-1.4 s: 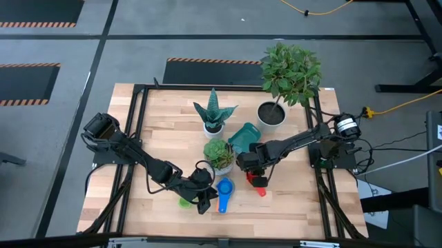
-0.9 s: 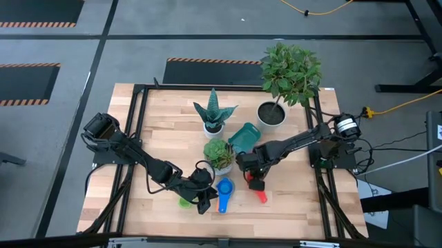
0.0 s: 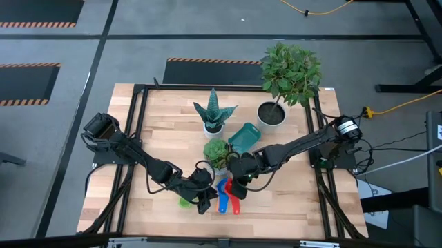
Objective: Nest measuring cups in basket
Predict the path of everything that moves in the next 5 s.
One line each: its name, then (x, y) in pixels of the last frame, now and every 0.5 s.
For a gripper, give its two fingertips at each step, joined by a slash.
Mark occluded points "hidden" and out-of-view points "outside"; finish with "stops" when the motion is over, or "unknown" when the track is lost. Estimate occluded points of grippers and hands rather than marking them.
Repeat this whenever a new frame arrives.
robot's left gripper: (217, 193)/(218, 196) (218, 193)/(218, 196) (218, 193)/(219, 197) (218, 193)/(219, 197) (214, 200)/(215, 203) (198, 207)/(200, 209) (182, 212)/(185, 213) (180, 198)/(183, 200) (179, 198)/(182, 199) (179, 199)/(183, 200) (186, 196)/(186, 196)
robot's right gripper: (232, 183)/(233, 183) (229, 182)/(230, 182) (228, 182)/(229, 181) (227, 180)/(228, 177) (245, 177)/(246, 174) (253, 185)/(253, 182) (247, 190)/(247, 187) stops

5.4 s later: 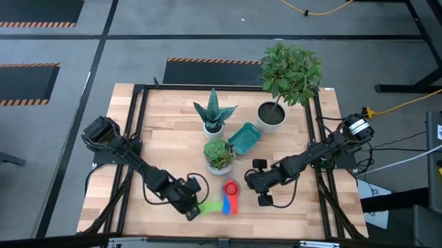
green measuring cup: (207, 208) (218, 204) (230, 201) (235, 201) (238, 201) (238, 201) (236, 202) (236, 199) stops
robot's left gripper: (197, 203)/(197, 204) (200, 205)/(200, 205) (223, 201)/(223, 201) (230, 187)/(230, 187) (231, 193)/(231, 194) (232, 191)/(232, 191) (231, 194)/(231, 194) (230, 191)/(230, 193) (230, 189)/(230, 193) (227, 201)/(227, 204) (226, 203)/(226, 206)
robot's right gripper: (251, 188)/(251, 185) (249, 189)/(248, 186) (253, 188)/(253, 185) (259, 182)/(258, 179) stops

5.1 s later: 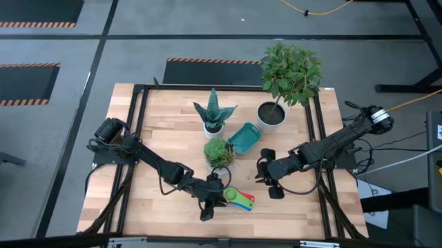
robot's left gripper: (226, 203)/(226, 206) (226, 203)/(226, 206) (226, 203)/(226, 206) (226, 203)/(226, 206) (226, 203)/(226, 206) (227, 203)/(226, 207) (227, 203)/(226, 206) (227, 203)/(227, 206) (218, 219)/(218, 222) (224, 211)/(224, 214) (229, 207)/(229, 210)
robot's right gripper: (256, 182)/(256, 179) (256, 182)/(256, 179) (258, 189)/(256, 182) (258, 191)/(255, 176) (253, 189)/(251, 178) (249, 197)/(247, 189) (248, 201)/(245, 193) (247, 201)/(244, 193) (246, 206)/(243, 197) stops

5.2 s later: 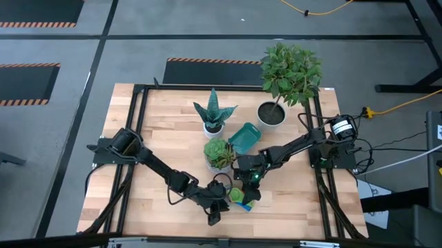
red measuring cup: (238, 196) (234, 193) (234, 194) (234, 194) (234, 194) (235, 195) (234, 192) (244, 189) (256, 177) (260, 158) (255, 146)
blue measuring cup: (238, 198) (234, 196) (234, 196) (234, 196) (234, 196) (235, 198) (234, 195) (244, 192) (256, 179) (259, 160) (254, 147)
gray measuring cup: (236, 196) (233, 194) (233, 194) (233, 194) (233, 194) (233, 195) (233, 192) (242, 189) (255, 175) (258, 156) (253, 145)
green measuring cup: (239, 197) (234, 193) (235, 194) (235, 194) (235, 194) (235, 196) (235, 195) (245, 193) (258, 180) (261, 161) (257, 148)
robot's left gripper: (229, 207)/(230, 210) (225, 216)/(225, 218) (227, 220)/(227, 223) (227, 218)/(227, 220) (228, 214)/(228, 217) (228, 214)/(228, 217) (228, 214)/(228, 217) (227, 216)/(227, 219) (227, 216)/(227, 219) (228, 214)/(228, 217) (229, 213)/(229, 216)
robot's right gripper: (242, 205)/(241, 196) (240, 201)/(240, 193) (243, 203)/(242, 195) (246, 206)/(244, 198) (244, 208)/(242, 201) (244, 206)/(243, 204) (245, 206)/(244, 204) (256, 203)/(255, 202) (274, 195)/(273, 193) (268, 175)/(267, 173) (259, 163)/(259, 163)

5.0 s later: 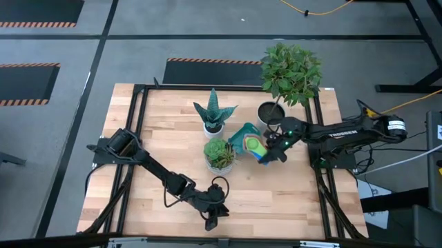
red measuring cup: (255, 146) (253, 138) (249, 139) (249, 140) (249, 141) (249, 141) (249, 141) (247, 143) stops
blue measuring cup: (254, 147) (252, 140) (249, 141) (248, 142) (248, 143) (248, 143) (248, 143) (246, 145) (244, 148) stops
gray measuring cup: (253, 145) (251, 138) (249, 138) (248, 140) (248, 141) (248, 141) (248, 141) (246, 144) (243, 148) stops
green measuring cup: (257, 148) (255, 140) (251, 141) (250, 142) (250, 142) (250, 142) (250, 142) (248, 143) stops
robot's right gripper: (259, 163)/(259, 163) (253, 153)/(253, 152) (249, 154)/(249, 153) (249, 156)/(250, 155) (249, 156)/(250, 155) (250, 156)/(250, 155) (250, 156)/(250, 155) (250, 157)/(250, 156) (250, 158)/(250, 156) (252, 161)/(252, 159) (256, 166)/(255, 163)

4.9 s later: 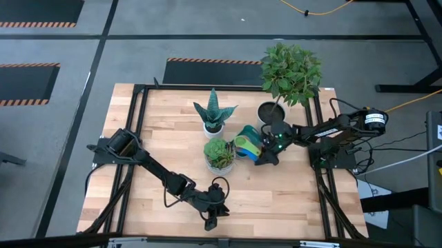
robot's left gripper: (229, 212)/(229, 215) (229, 212)/(229, 215) (229, 212)/(229, 215) (232, 208)/(231, 211) (246, 179)/(245, 183) (213, 137)/(211, 141) (182, 133)/(181, 137) (167, 130)/(166, 134) (164, 135)/(163, 139) (167, 140)/(166, 144) (173, 143)/(172, 146)
robot's right gripper: (254, 164)/(254, 162) (262, 171)/(260, 169) (271, 183)/(269, 181) (279, 184)/(273, 182) (288, 177)/(280, 175) (287, 176)/(280, 174) (287, 176)/(280, 174) (287, 176)/(280, 174) (287, 177)/(280, 174) (285, 175)/(278, 172) (276, 159)/(270, 153)

